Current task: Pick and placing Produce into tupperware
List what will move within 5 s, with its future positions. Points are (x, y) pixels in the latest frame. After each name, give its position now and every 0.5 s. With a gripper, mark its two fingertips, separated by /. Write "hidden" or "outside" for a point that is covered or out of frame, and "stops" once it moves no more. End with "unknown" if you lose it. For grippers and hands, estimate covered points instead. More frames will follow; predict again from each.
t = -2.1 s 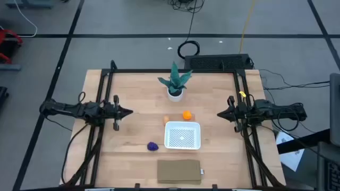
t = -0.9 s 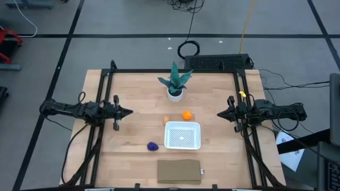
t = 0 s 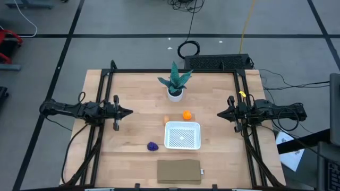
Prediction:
robot's left gripper: (133, 112)/(133, 112) (133, 112)/(133, 112) (132, 109)/(132, 110) (133, 107)/(133, 107) (141, 108)/(141, 109) (145, 115)/(145, 116) (148, 119)/(148, 119) (148, 126)/(148, 127) (148, 135)/(148, 136) (147, 137)/(147, 138) (148, 134)/(147, 138)

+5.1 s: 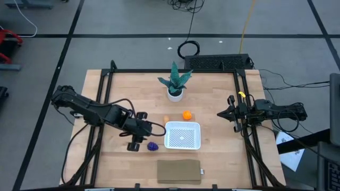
robot's left gripper: (148, 134)/(147, 140) (149, 130)/(147, 145) (151, 133)/(148, 147) (155, 139)/(151, 152) (155, 141)/(151, 153) (156, 140)/(152, 153) (155, 141)/(151, 153) (155, 143)/(152, 151) (152, 142)/(150, 150) (151, 136)/(149, 143) (149, 125)/(147, 132)

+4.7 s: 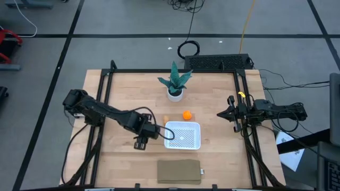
purple toy grapes: hidden hidden (159, 125) (171, 128) hidden hidden hidden hidden hidden hidden hidden
robot's left gripper: (149, 130)/(147, 138) (152, 122)/(150, 130) (160, 120)/(159, 128) (171, 124)/(169, 132) (180, 126)/(177, 134) (182, 127)/(180, 134) (180, 128)/(179, 135) (182, 129)/(180, 136) (181, 130)/(180, 137) (178, 130)/(177, 137) (178, 131)/(177, 138)

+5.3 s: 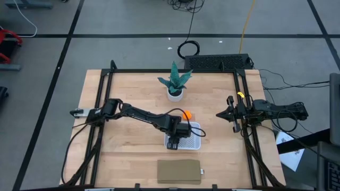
robot's left gripper: (179, 132)/(178, 139) (179, 130)/(177, 140) (179, 130)/(177, 140) (179, 128)/(177, 138) (178, 125)/(176, 135) (178, 126)/(177, 133) (175, 128)/(175, 128) (172, 114)/(172, 114) (165, 107)/(165, 107) (156, 102)/(156, 102) (138, 95)/(138, 95)

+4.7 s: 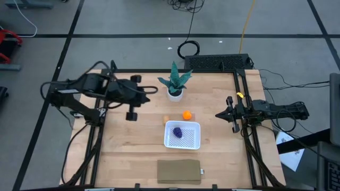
robot's left gripper: (149, 99)/(149, 99) (134, 93)/(134, 93) (142, 108)/(142, 108) (139, 107)/(139, 107) (142, 111)/(142, 111) (142, 111)/(142, 111) (142, 109)/(142, 110) (142, 107)/(142, 107) stops
robot's right gripper: (216, 116)/(216, 116) (216, 116)/(216, 116) (216, 116)/(216, 116) (216, 116)/(216, 116) (212, 117)/(212, 117) (211, 111)/(211, 111) (205, 100)/(205, 100) (195, 95)/(195, 95) (191, 91)/(191, 91) (188, 93)/(188, 93) (189, 97)/(189, 97)

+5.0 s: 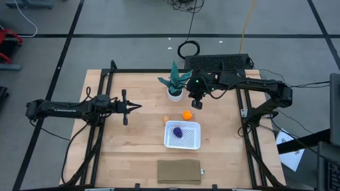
robot's right gripper: (189, 97)/(189, 97) (188, 99)/(189, 99) (187, 102)/(188, 96) (186, 102)/(187, 95) (186, 109)/(187, 102) (187, 111)/(188, 104) (189, 113)/(189, 106) (187, 115)/(187, 108) (185, 115)/(184, 107) stops

